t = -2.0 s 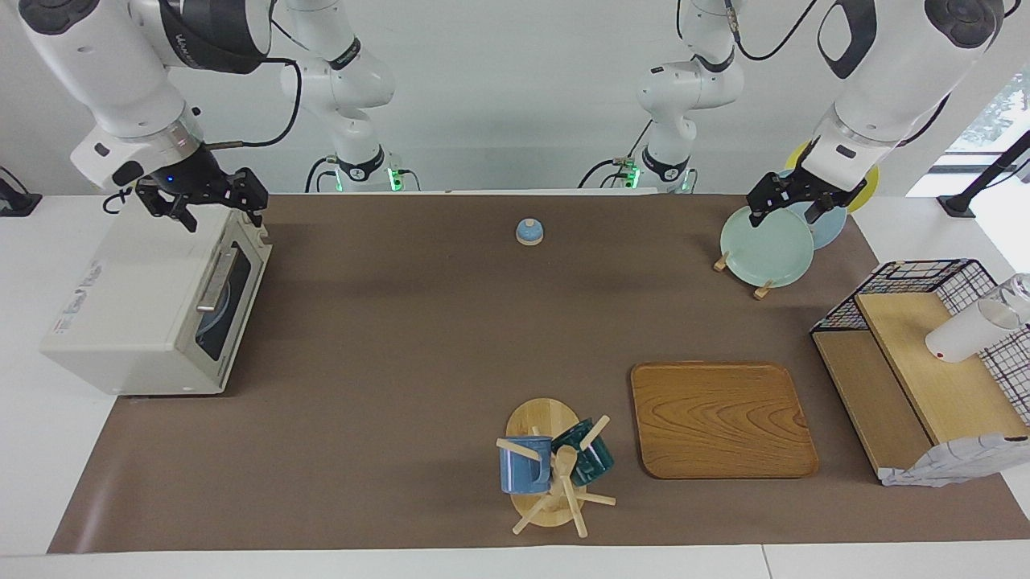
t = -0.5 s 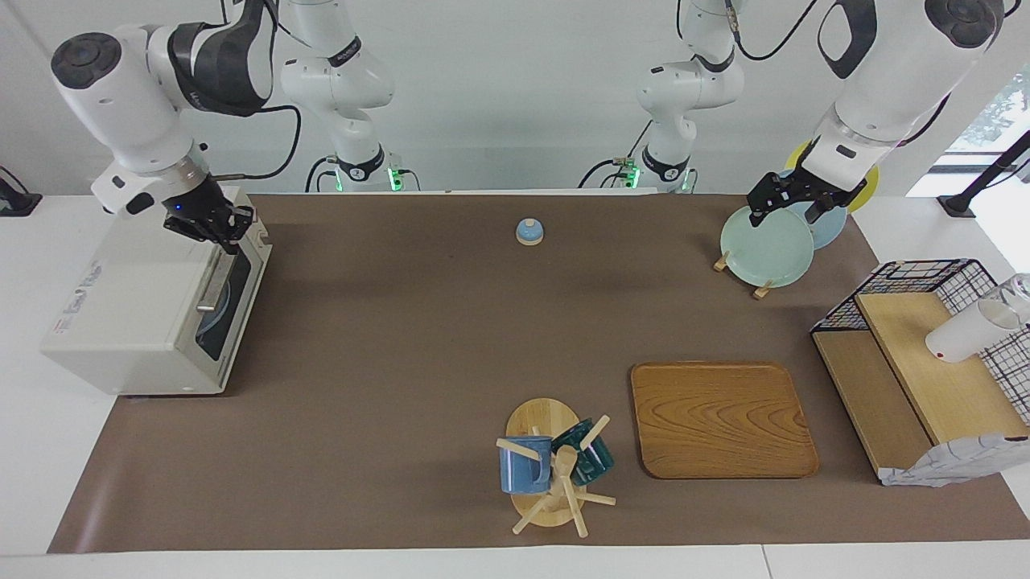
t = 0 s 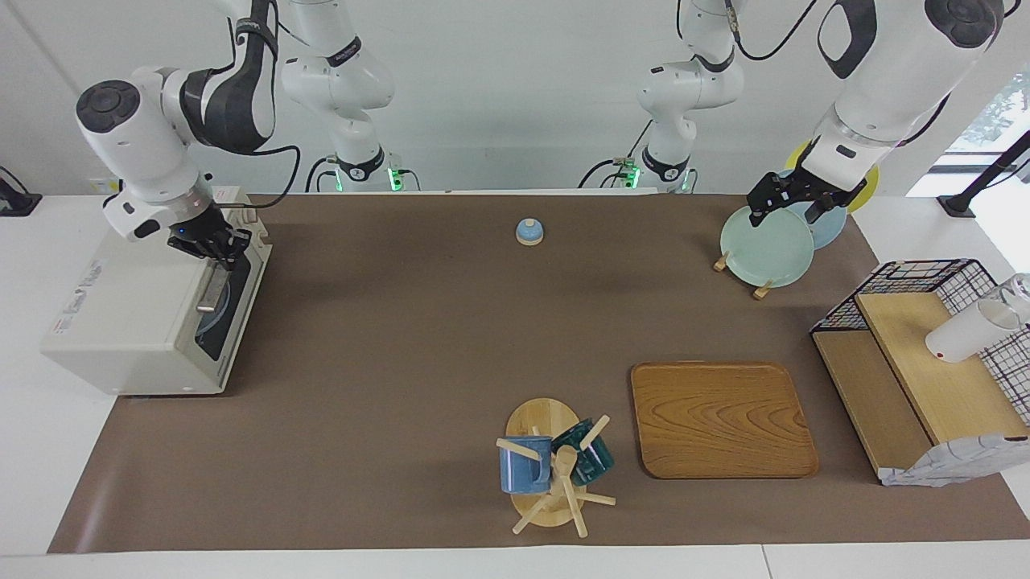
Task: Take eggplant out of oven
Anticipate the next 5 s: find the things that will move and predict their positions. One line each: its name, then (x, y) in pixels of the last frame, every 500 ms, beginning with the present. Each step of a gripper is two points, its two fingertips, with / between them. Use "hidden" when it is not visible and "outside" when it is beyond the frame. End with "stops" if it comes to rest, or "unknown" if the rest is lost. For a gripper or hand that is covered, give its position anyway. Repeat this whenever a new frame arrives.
toaster oven door: (230, 302) (230, 302) (247, 309) (265, 316) (277, 323) stops
light blue plate: (211, 307) (211, 307) (211, 307) (211, 307) (217, 307) (221, 309) (224, 309) (227, 310) (227, 310) (231, 318) (329, 301)
dark purple eggplant: hidden hidden hidden (210, 301) (221, 299) (227, 301) (229, 302) (229, 304) (231, 304) (239, 313) (322, 305)
robot's right gripper: (229, 266)/(230, 266) (227, 269)/(227, 269) (270, 280)/(271, 280) (304, 307)/(305, 307) (323, 324)/(323, 324) (328, 332)/(328, 332) (319, 320)/(330, 320) (265, 301)/(293, 300) (269, 310)/(291, 308) (279, 306)/(281, 305) (368, 294)/(369, 294)

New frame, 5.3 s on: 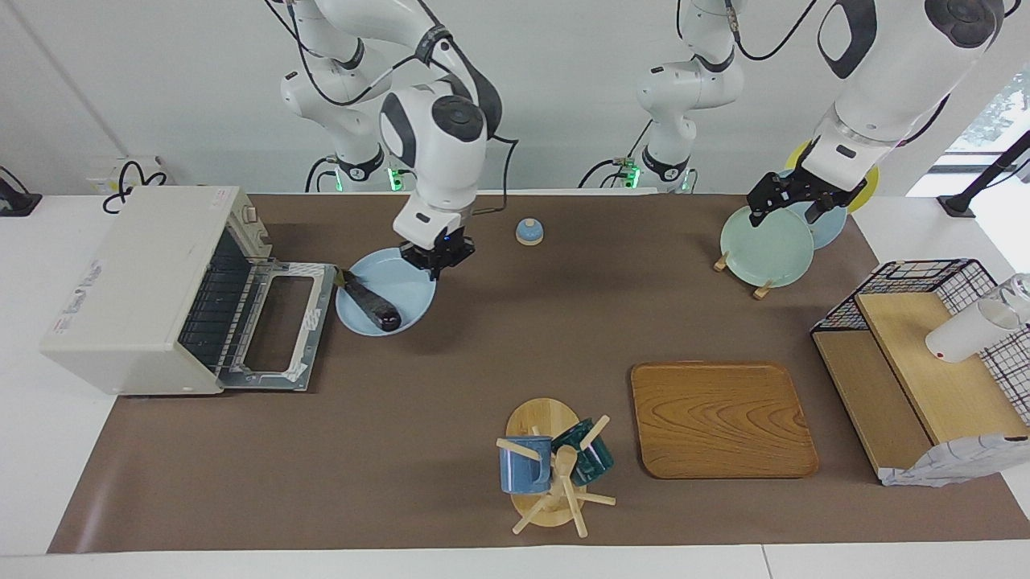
toaster oven door: (280, 326) (280, 326) (280, 326) (280, 326) (280, 326) (280, 326) (280, 326) (280, 326) (270, 320) (246, 309) (231, 303)
light blue plate: (386, 291) (507, 297) (524, 299) (533, 301) stops
dark purple eggplant: (370, 301) (492, 300) (510, 301) (520, 301) (520, 301) (520, 301) (520, 301) (521, 301) (524, 302) (581, 316) (682, 361)
robot's left gripper: (757, 222)/(809, 218) (758, 223)/(810, 219) (763, 227)/(815, 223) (761, 232)/(813, 227) (645, 254)/(695, 252) (519, 296)/(563, 294) (508, 313)/(548, 311) (512, 315)/(543, 314) (519, 317)/(535, 316) (550, 327)/(568, 325) (686, 376)/(705, 375)
robot's right gripper: (430, 279)/(431, 279) (550, 290)/(551, 290) (573, 296)/(578, 296) (537, 296)/(558, 297) (425, 315)/(430, 315) (353, 331)/(353, 330) (339, 332)/(339, 332) (325, 333)/(326, 333) (317, 323)/(317, 322) (257, 296)/(257, 296) (218, 283)/(220, 283)

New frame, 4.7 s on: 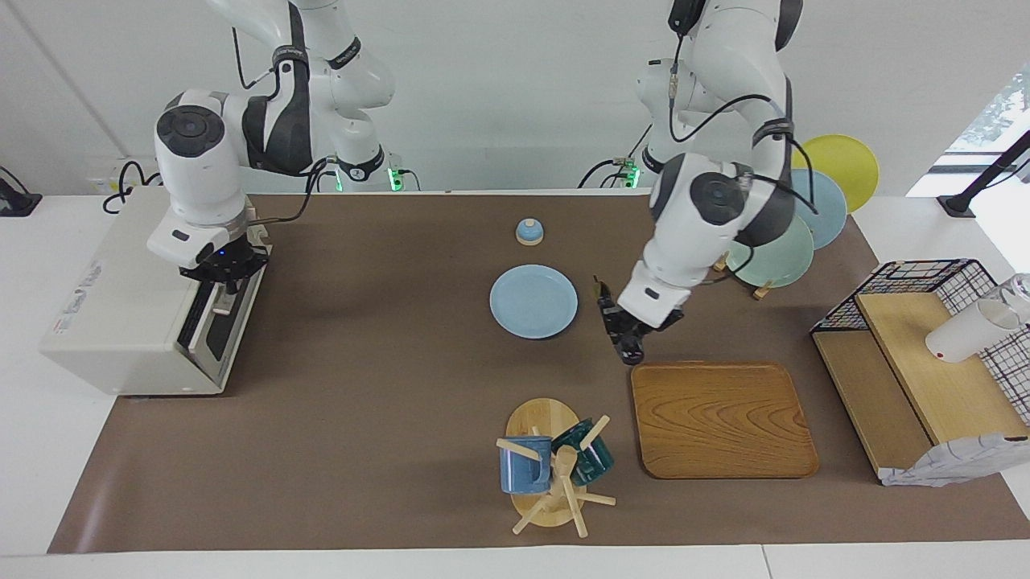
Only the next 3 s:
dark purple eggplant: (618, 325) (708, 379) (735, 408) stops
robot's left gripper: (617, 342)/(636, 341) (717, 405)/(735, 403) (736, 424)/(755, 424) (726, 419)/(762, 419) (761, 344)/(815, 341) (774, 236)/(830, 232) (751, 224)/(803, 219)
robot's right gripper: (230, 289)/(231, 289) (214, 269)/(221, 268) (209, 253)/(250, 247) (202, 250)/(260, 244) (196, 246)/(254, 241) (201, 243)/(260, 238) (208, 239)/(267, 235)

